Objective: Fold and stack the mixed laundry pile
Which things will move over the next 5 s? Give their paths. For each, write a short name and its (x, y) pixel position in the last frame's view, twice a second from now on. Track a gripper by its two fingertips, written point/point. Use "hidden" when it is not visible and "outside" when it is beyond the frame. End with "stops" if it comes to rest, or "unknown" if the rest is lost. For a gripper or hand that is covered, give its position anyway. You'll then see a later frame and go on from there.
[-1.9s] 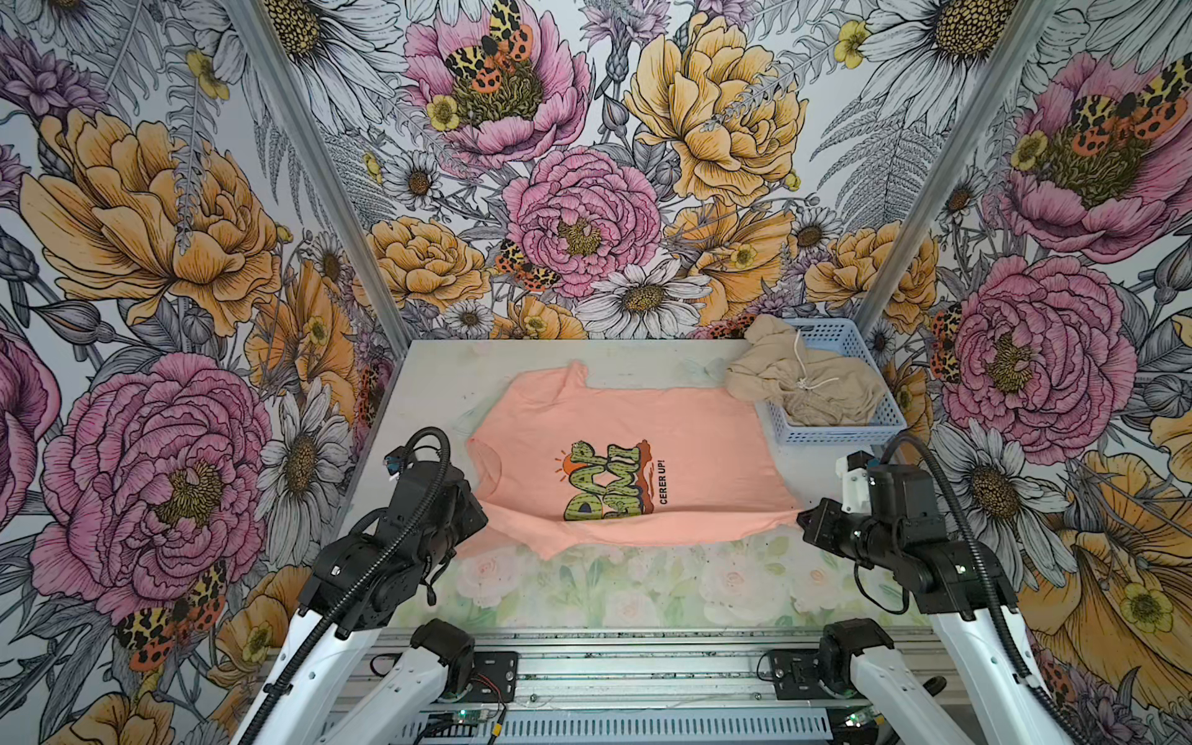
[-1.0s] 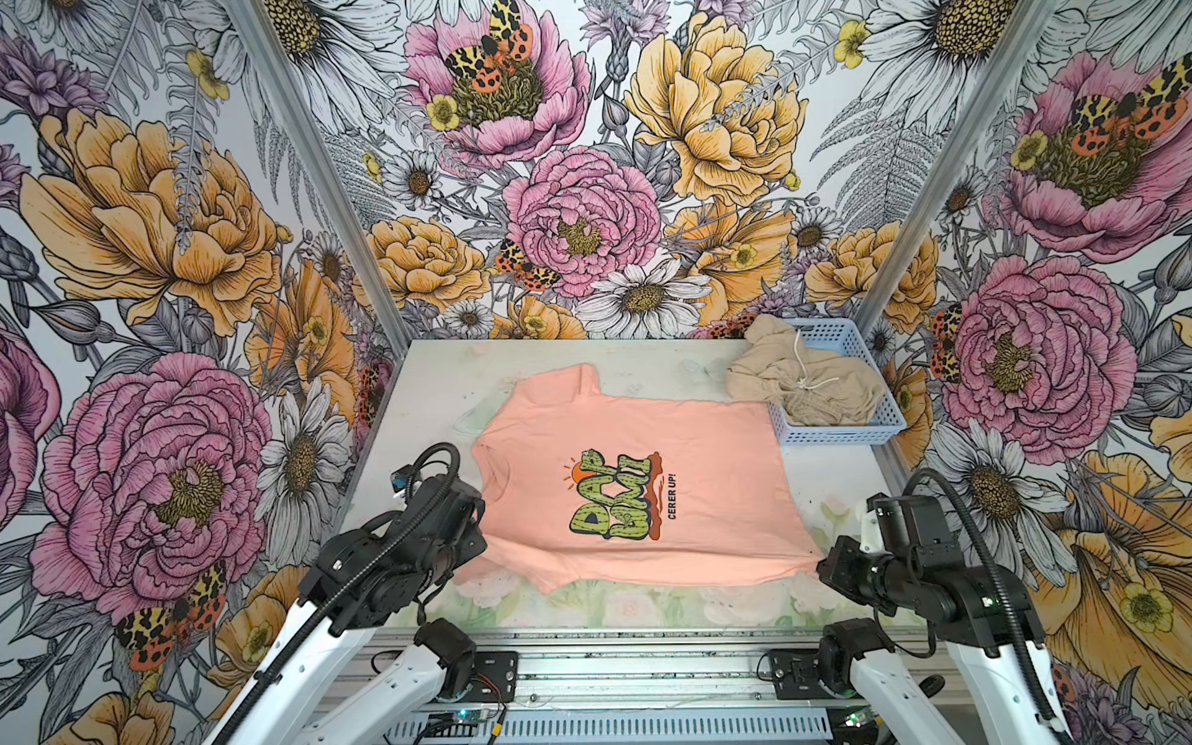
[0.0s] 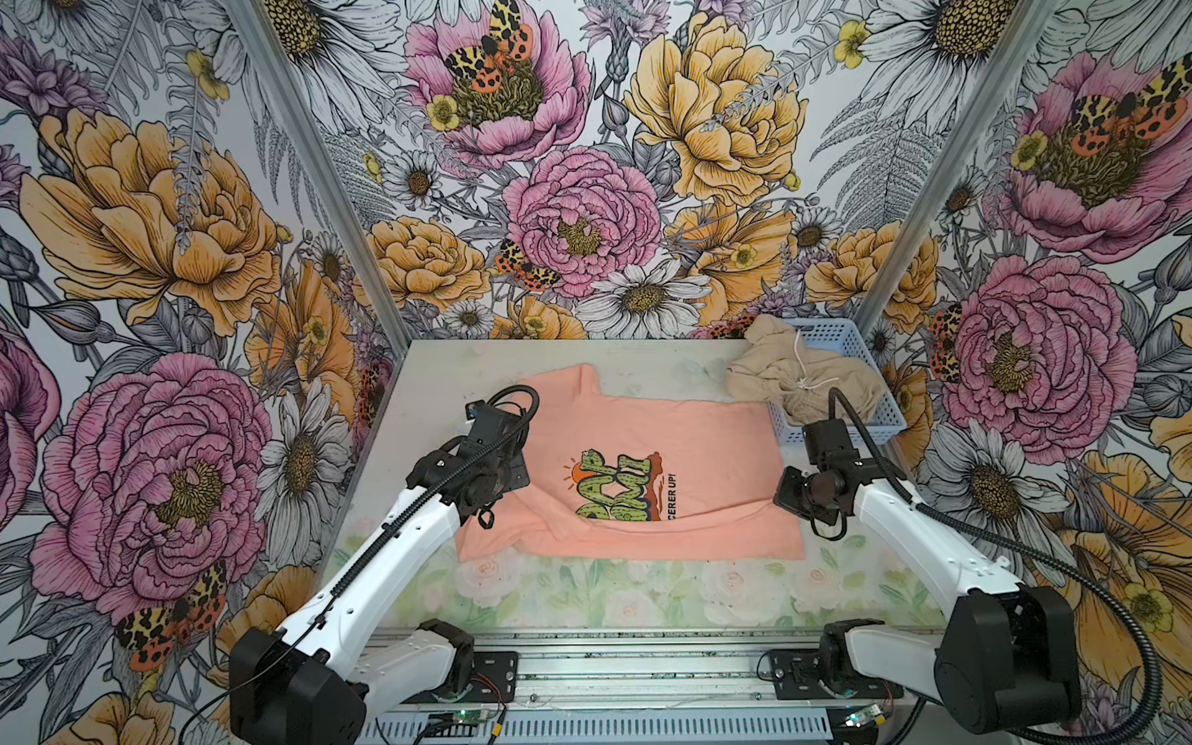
left gripper: (516, 482)/(521, 484) (518, 473)/(523, 475) (519, 472)/(525, 473) (521, 474)/(527, 476) (521, 475)/(527, 477) (521, 475)/(527, 477) (514, 470)/(530, 474) (533, 489)/(553, 499) (557, 505)/(574, 518) (571, 497)/(583, 507) (586, 480)/(592, 485)
right gripper: (775, 501)/(778, 497) (769, 494)/(773, 490) (761, 494)/(768, 484) (733, 508)/(744, 497) (725, 511)/(732, 505) (720, 500)/(726, 496) (714, 477)/(720, 472) (716, 476)/(725, 467) stops

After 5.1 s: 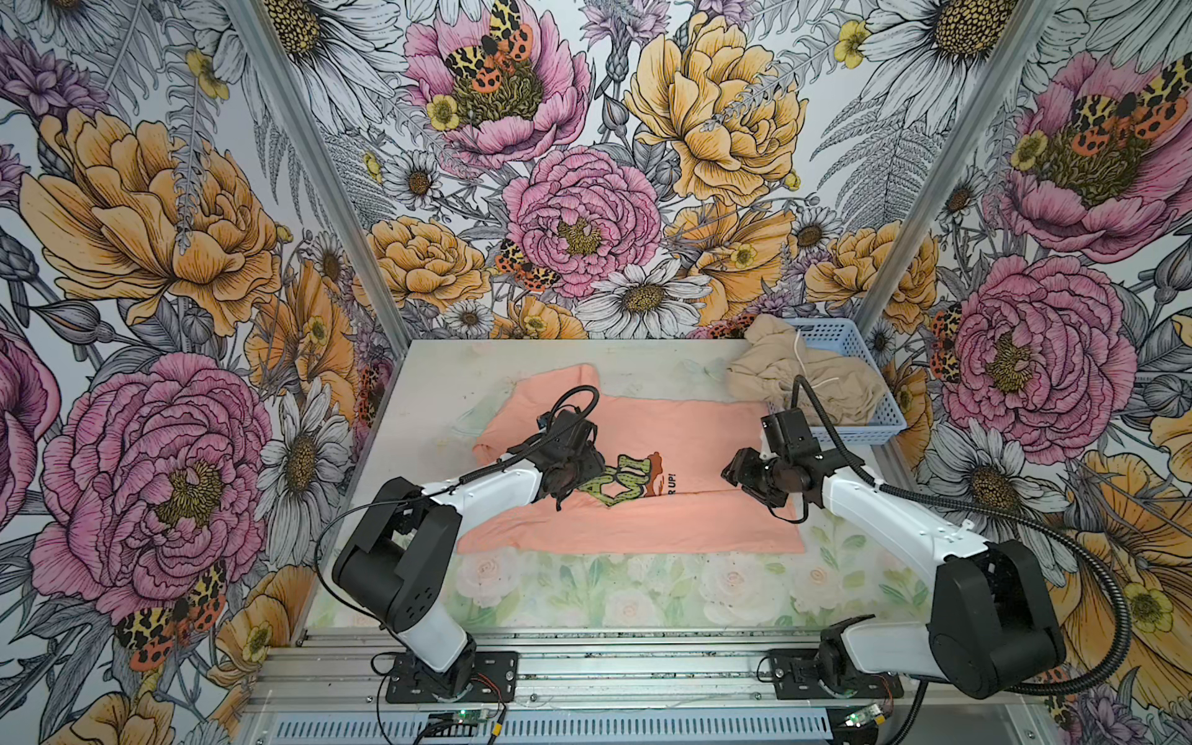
left gripper: (589, 477)/(594, 481) (582, 466)/(597, 477) (572, 494)/(587, 508) (587, 477)/(592, 481) (585, 462)/(600, 473) (507, 507)/(528, 520) (478, 525)/(501, 538) (478, 532)/(487, 537) (477, 532)/(484, 536) (478, 543)/(496, 550) (481, 549)/(493, 554)
right gripper: (723, 481)/(734, 469) (723, 481)/(734, 469) (723, 481)/(734, 469) (723, 481)/(734, 469) (723, 481)/(734, 469) (747, 512)/(762, 502) (763, 531)/(782, 528) (779, 529)/(787, 527) (789, 526)/(796, 525) (781, 535)/(799, 537) (787, 538)/(800, 540)

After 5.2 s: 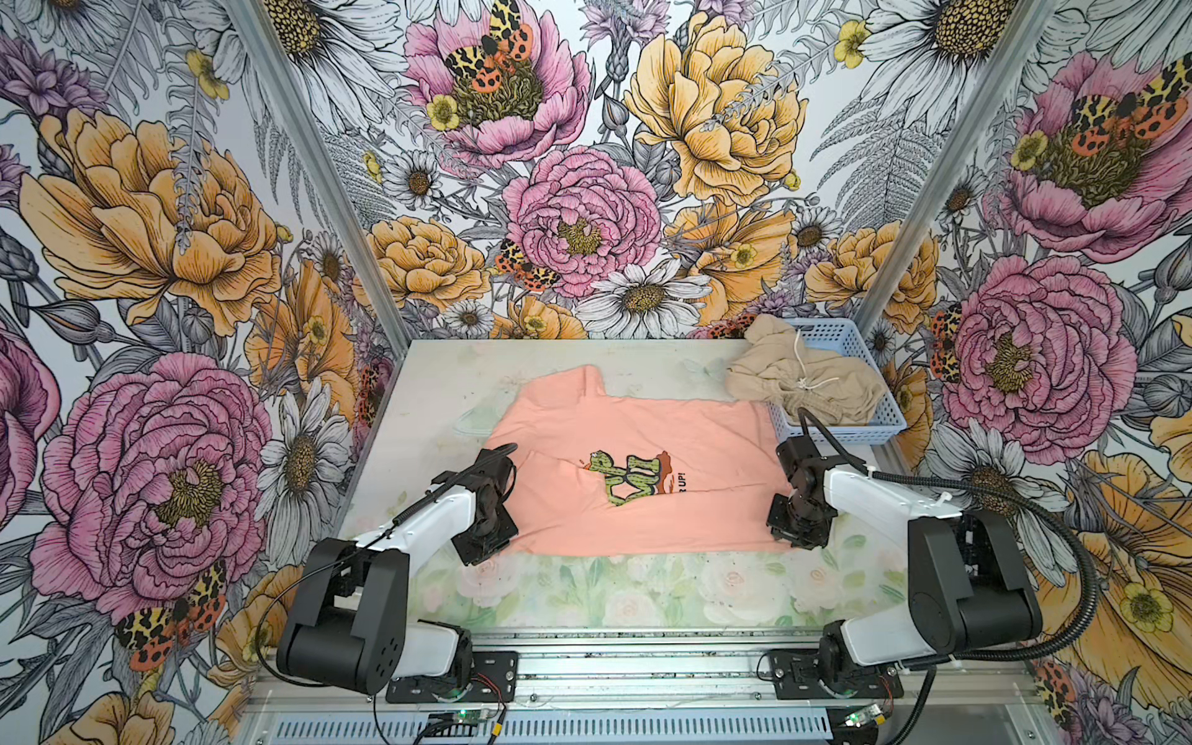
peach printed t-shirt: (633, 471) (633, 471) (633, 471) (633, 471) (625, 499) (623, 515) stops
left gripper: (482, 549)/(488, 553) (479, 549)/(484, 553) (502, 501)/(526, 498) (527, 457)/(544, 454) (505, 491)/(513, 489) (502, 476)/(522, 471) (499, 471)/(527, 463) (492, 484)/(520, 475) (490, 485)/(517, 475) (490, 486)/(516, 477) (488, 469)/(516, 459)
right gripper: (793, 538)/(799, 538) (797, 533)/(803, 533) (762, 498)/(786, 502) (744, 468)/(761, 470) (746, 499)/(753, 499) (747, 466)/(765, 470) (749, 439)/(773, 445) (750, 435)/(771, 443) (750, 433)/(767, 439) stops

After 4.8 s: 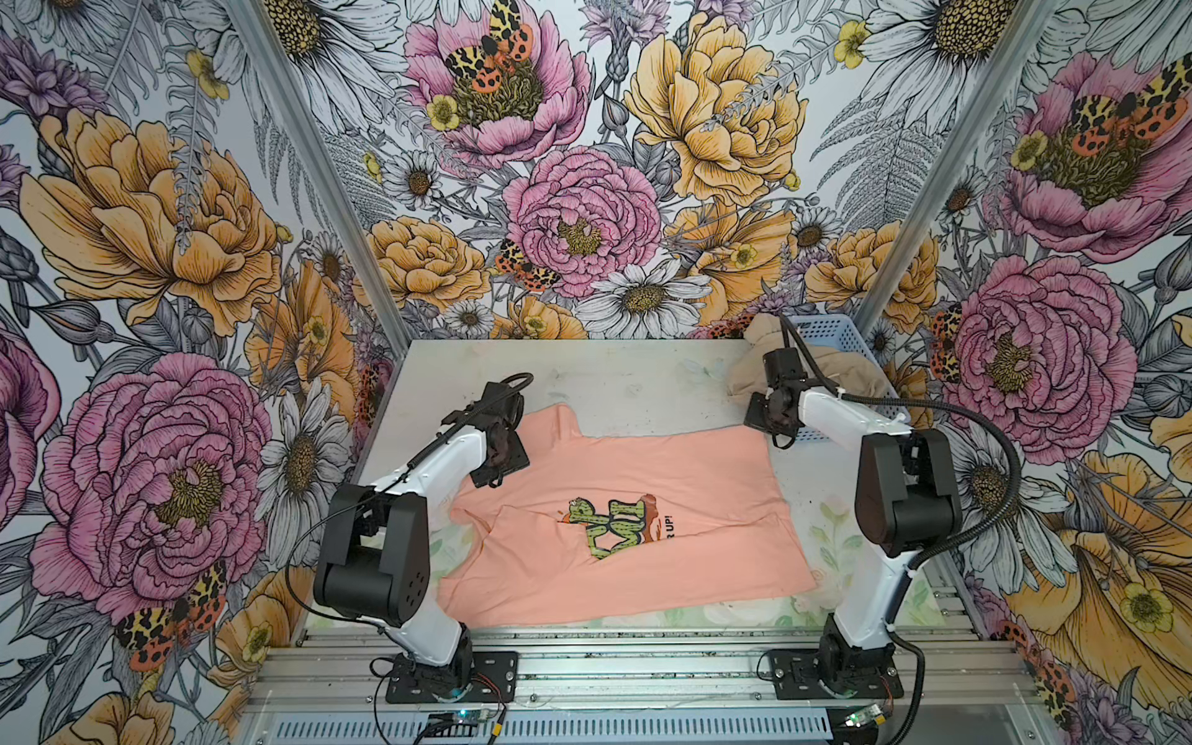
left gripper: (486, 484)/(514, 475) (492, 445)/(520, 436) (512, 428)/(536, 421) (520, 423)/(527, 421) (529, 464)/(542, 463) (532, 495)/(550, 494) (511, 486)/(536, 480) (507, 484)/(518, 481) (509, 481)/(516, 479) (548, 471)/(555, 471) (542, 462)/(549, 462)
right gripper: (754, 425)/(760, 427) (754, 443)/(760, 445) (747, 473)/(752, 475) stops

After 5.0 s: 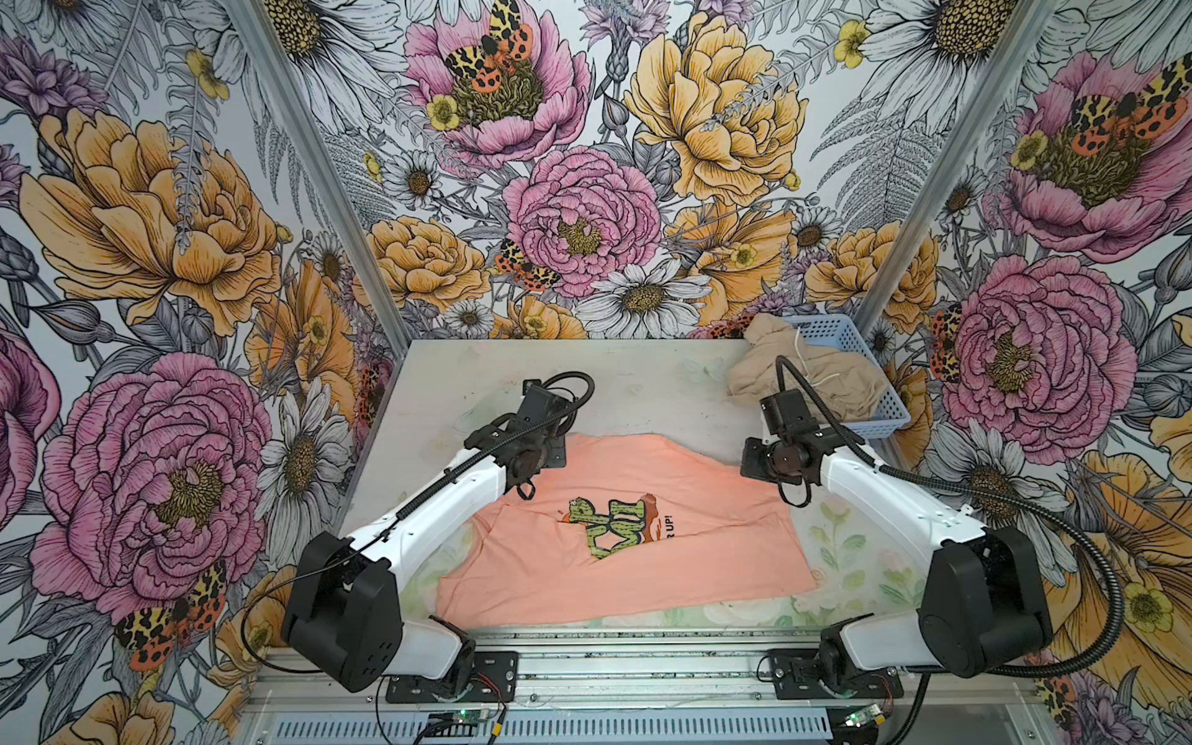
left gripper: (542, 462)/(549, 462) (534, 415)/(542, 415) (532, 401)/(539, 402) (542, 412)/(549, 414) (533, 448)/(540, 450) (534, 473)/(540, 477) (525, 494)/(531, 497) (529, 508)/(534, 512) (534, 515)/(540, 519) (543, 521)/(548, 524) (553, 526)/(559, 530)
right gripper: (749, 473)/(754, 475) (750, 411)/(756, 413) (749, 399)/(754, 401) (751, 415)/(756, 416) (760, 446)/(766, 448) (773, 469)/(778, 471) (777, 475)/(782, 477) (778, 475)/(784, 477) (782, 482)/(788, 484) stops

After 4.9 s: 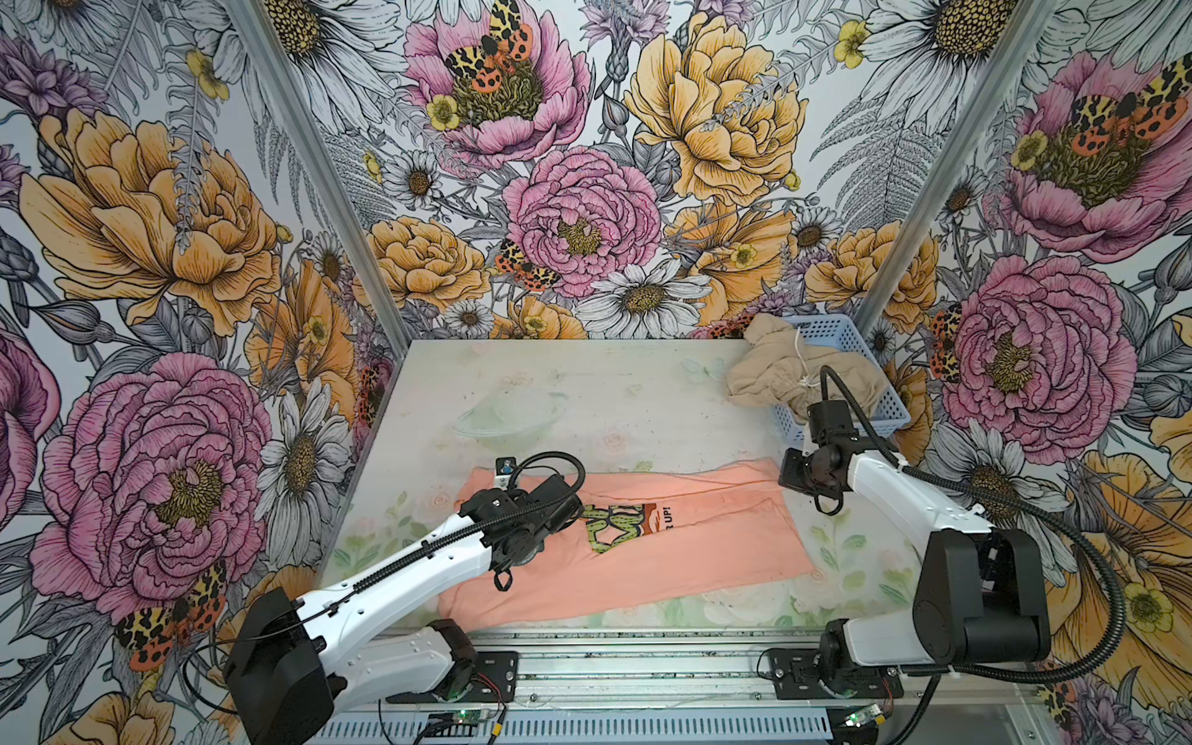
left gripper: (551, 525)/(557, 529) (559, 531)/(565, 535) (568, 533)/(572, 543) (567, 518)/(570, 536) (552, 508)/(567, 517) (550, 514)/(573, 514) (573, 529)/(593, 530) (580, 525)/(592, 527) (584, 520)/(592, 523) (597, 532)/(605, 535) (604, 539)/(612, 543)

